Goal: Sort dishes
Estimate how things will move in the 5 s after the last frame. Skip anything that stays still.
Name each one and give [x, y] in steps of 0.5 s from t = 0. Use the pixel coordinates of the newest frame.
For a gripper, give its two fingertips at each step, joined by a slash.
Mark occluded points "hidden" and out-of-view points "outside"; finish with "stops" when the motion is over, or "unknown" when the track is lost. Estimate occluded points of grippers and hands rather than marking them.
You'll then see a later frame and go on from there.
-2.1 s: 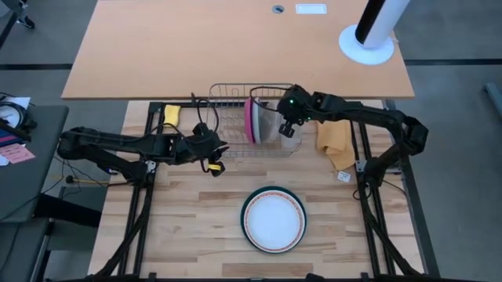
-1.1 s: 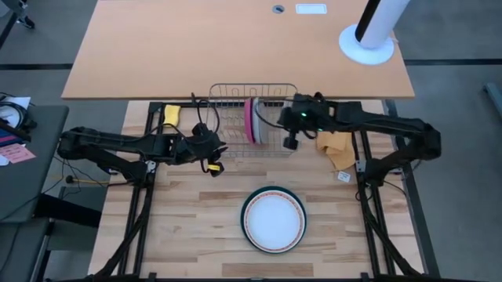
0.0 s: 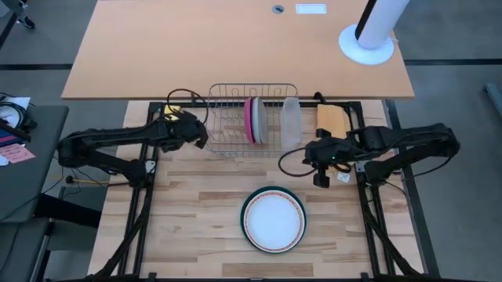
wire dish rack: [253, 120] [255, 120] [261, 122] stops
pink plate: [249, 121] [250, 121] [257, 122] stops
light blue plate: [256, 121] [257, 121] [265, 122] stops
gray plate: [263, 121] [264, 122] [270, 123] stops
clear plastic container: [291, 124] [292, 124] [299, 126] stops
left gripper: [202, 132]/[202, 136] [206, 131]/[206, 135] [214, 130]/[214, 134] [215, 130]/[215, 134] [213, 130]/[213, 134] [219, 143]/[219, 145] [223, 156]/[223, 157] [222, 162]/[222, 164] [222, 166]/[222, 167] [222, 168]/[222, 169] [225, 169]/[225, 170]
right gripper: [303, 161]/[307, 157] [302, 157]/[307, 154] [304, 156]/[308, 154] [307, 157]/[311, 155] [308, 163]/[312, 160] [306, 175]/[310, 171] [303, 198]/[307, 193] [297, 209]/[302, 206] [293, 213]/[298, 211] [292, 214]/[296, 213] [290, 211]/[294, 209]

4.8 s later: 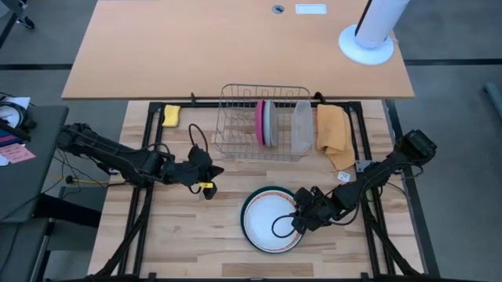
white plate: [272, 222] [275, 221] [278, 218] [282, 211] [280, 177] [275, 158] [273, 154] [270, 154] [266, 157] [240, 143] [220, 131]
left gripper: [224, 169]/[224, 171] [227, 168]/[227, 169] [227, 155]/[227, 157] [228, 152]/[228, 154] [235, 154]/[237, 160] [240, 150]/[245, 159] [243, 145]/[249, 154] [244, 142]/[248, 147] [242, 141]/[244, 143] [216, 128]/[218, 130] [196, 120]/[198, 123]
right gripper: [292, 214]/[296, 212] [288, 206]/[291, 204] [285, 194]/[287, 193] [286, 184]/[289, 183] [292, 153]/[294, 151] [291, 137]/[294, 136] [289, 134]/[291, 132] [287, 138]/[290, 134] [284, 146]/[288, 139] [287, 153]/[291, 145] [289, 159]/[292, 150]

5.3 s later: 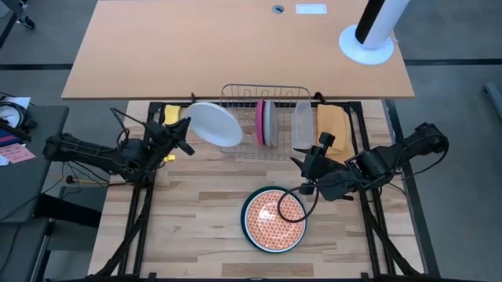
white plate: [214, 124] [215, 146] [204, 205] [202, 222] [203, 228] [208, 214] [213, 183] [216, 145] [218, 122] stops
left gripper: [190, 117]/[191, 119] [195, 129]/[196, 131] [195, 170]/[195, 172] [194, 191]/[192, 193] [193, 199]/[192, 202] [191, 192]/[190, 195] [190, 168]/[190, 170] [190, 135]/[191, 137] [191, 115]/[193, 116] stops

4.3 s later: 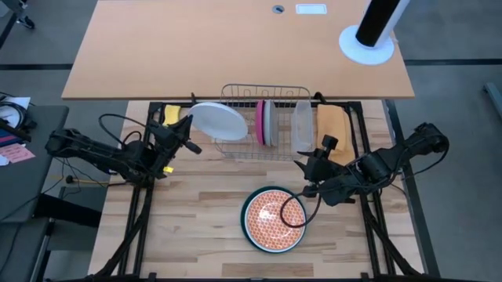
white plate: [218, 121] [220, 124] [221, 126] [221, 126] [222, 132] [224, 141] [227, 175] [228, 165] [230, 146] [234, 137] [243, 138]
left gripper: [192, 114]/[194, 116] [194, 115]/[195, 117] [195, 116]/[197, 118] [195, 116]/[197, 118] [197, 119]/[198, 122] [199, 125]/[201, 129] [209, 149]/[209, 152] [209, 141]/[207, 145] [207, 128]/[205, 133] [209, 122]/[209, 128] [218, 123]/[218, 128]
right gripper: [293, 161]/[297, 152] [289, 157]/[294, 149] [285, 154]/[290, 146] [270, 163]/[276, 150] [262, 168]/[269, 153] [259, 172]/[267, 155] [259, 180]/[267, 163] [257, 183]/[264, 164] [255, 178]/[263, 160] [256, 165]/[265, 149] [260, 152]/[269, 139]

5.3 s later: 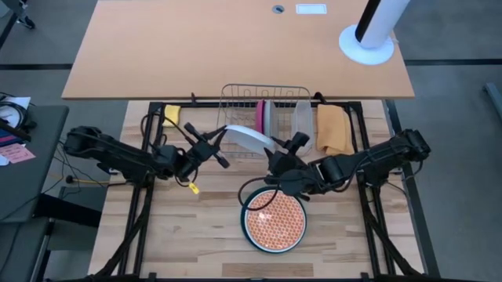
white plate: [250, 139] [254, 137] [261, 130] [263, 120] [258, 114] [258, 116] [257, 117] [256, 118] [253, 121] stops
left gripper: [226, 125]/[227, 130] [229, 128]/[230, 133] [227, 131]/[234, 139] [212, 123]/[220, 132] [205, 126]/[212, 132] [207, 126]/[214, 132] [210, 127]/[216, 132] [211, 127]/[217, 132] [211, 127]/[217, 132] [212, 128]/[218, 134] [218, 134]/[223, 142]
right gripper: [264, 148]/[271, 137] [273, 140]/[275, 134] [281, 129]/[282, 126] [271, 114]/[273, 112] [254, 114]/[257, 113] [253, 117]/[256, 116] [252, 120]/[255, 119] [250, 122]/[255, 122] [247, 124]/[254, 118] [259, 128]/[263, 115] [283, 147]/[286, 133]

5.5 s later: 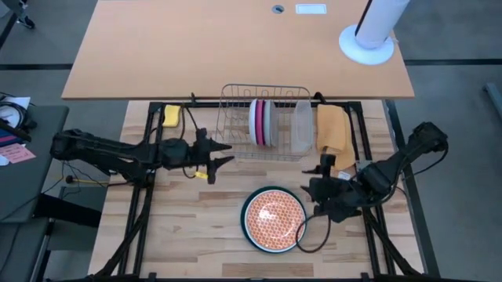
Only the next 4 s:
left gripper: [232, 146]/[235, 157] [232, 174]/[232, 184] [237, 192]/[237, 202] [249, 206]/[248, 217] [248, 207]/[246, 216] [248, 209]/[246, 217] [249, 210]/[247, 217] [250, 211]/[249, 217] [252, 205]/[251, 211]
right gripper: [300, 186]/[302, 172] [302, 204]/[304, 189] [298, 217]/[300, 204] [297, 221]/[298, 211] stops

